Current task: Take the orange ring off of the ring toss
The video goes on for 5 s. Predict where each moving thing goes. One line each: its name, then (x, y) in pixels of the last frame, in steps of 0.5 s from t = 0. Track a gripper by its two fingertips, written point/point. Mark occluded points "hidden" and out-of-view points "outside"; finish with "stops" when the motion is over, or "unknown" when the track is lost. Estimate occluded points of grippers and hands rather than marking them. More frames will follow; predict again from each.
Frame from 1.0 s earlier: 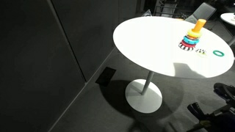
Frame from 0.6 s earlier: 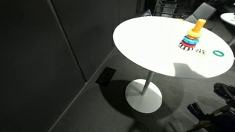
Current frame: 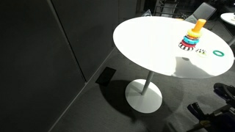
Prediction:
black robot gripper: outside outside (221, 7)/(234, 10) (216, 11)/(234, 16) (212, 13)/(231, 18) (209, 16)/(228, 20) (203, 20)/(220, 24) (198, 22)/(212, 28) (196, 26)/(210, 31) (193, 29)/(207, 33) (191, 31)/(204, 34)

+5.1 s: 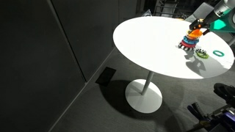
orange ring: (195, 33) (194, 33) (194, 32) (194, 30) (196, 24) (200, 15) (202, 8) (203, 8) (183, 30) (174, 26) (173, 27)
ring stacker toy with orange post: (192, 36) (191, 36) (191, 36) (191, 35) (190, 34) (190, 29) (191, 25) (192, 26) (190, 33) stops
black robot gripper: (190, 31)/(204, 34) (188, 32)/(202, 35) (189, 33)/(200, 33) (190, 31)/(200, 30) (192, 25)/(202, 25) (195, 16)/(205, 16) (197, 10)/(207, 10) (198, 9)/(208, 9) (202, 5)/(208, 6) (200, 6)/(206, 9) (196, 10)/(205, 14)

